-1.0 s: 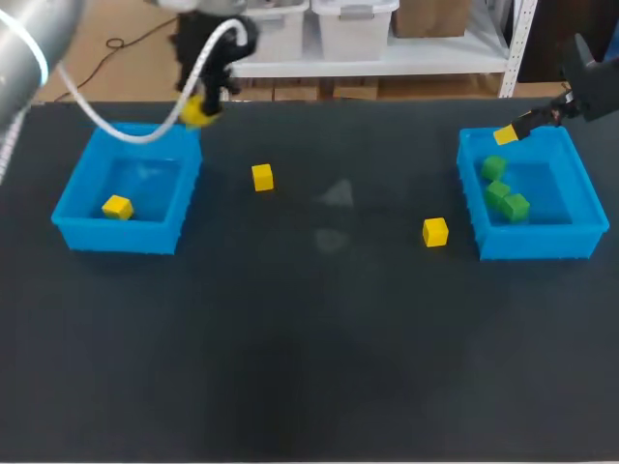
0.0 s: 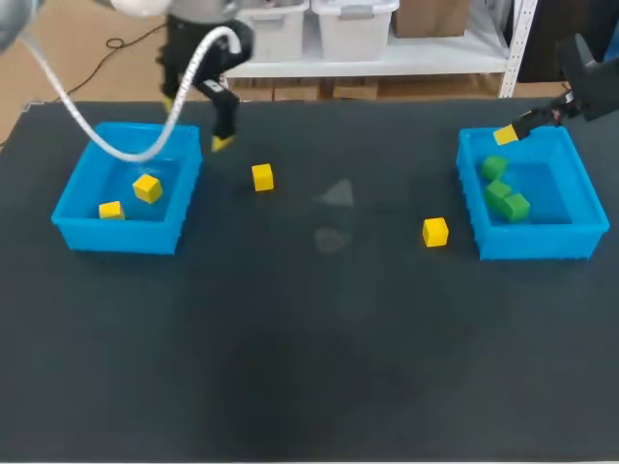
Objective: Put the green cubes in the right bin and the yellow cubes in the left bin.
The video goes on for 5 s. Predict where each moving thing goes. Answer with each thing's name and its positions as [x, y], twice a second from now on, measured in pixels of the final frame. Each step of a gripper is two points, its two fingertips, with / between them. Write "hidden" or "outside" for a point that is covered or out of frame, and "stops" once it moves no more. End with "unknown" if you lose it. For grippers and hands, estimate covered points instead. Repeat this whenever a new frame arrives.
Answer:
yellow cube: [262, 177] [262, 177] [262, 177] [263, 167] [264, 151] [208, 111] [145, 153] [119, 192] [112, 191] stops
robot's left gripper: [179, 114]/[217, 146] [252, 137]/[268, 175] [257, 152]/[268, 188] [254, 174]/[262, 199] [259, 158]/[264, 169] [196, 107]/[207, 119] [123, 147]/[137, 158] [162, 104]/[196, 135] [307, 117]/[324, 160] [379, 153]/[388, 194] [413, 161]/[424, 198]

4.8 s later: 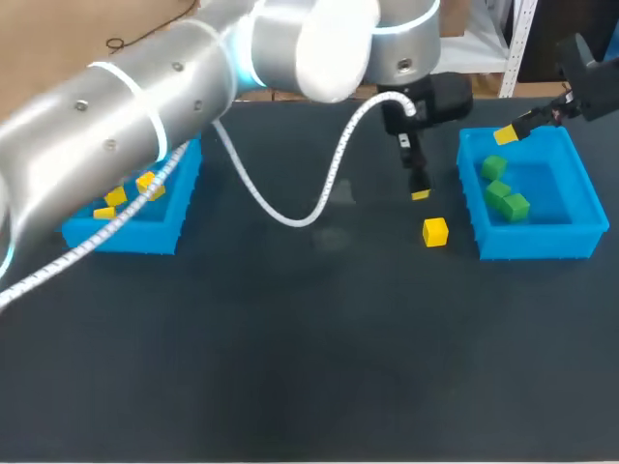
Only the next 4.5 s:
yellow cube: [435, 232] [435, 232] [435, 232] [435, 232] [412, 201] [373, 149] [255, 87] [149, 143] [136, 203] [138, 215]
robot's left gripper: [409, 156]/[420, 195] [407, 175]/[419, 210] [421, 199]/[432, 235] [428, 206]/[439, 243] [430, 217]/[438, 241] [384, 156]/[392, 168] [251, 82]/[264, 93] [126, 141]/[144, 147] [109, 137]/[160, 149] [128, 124]/[180, 135]

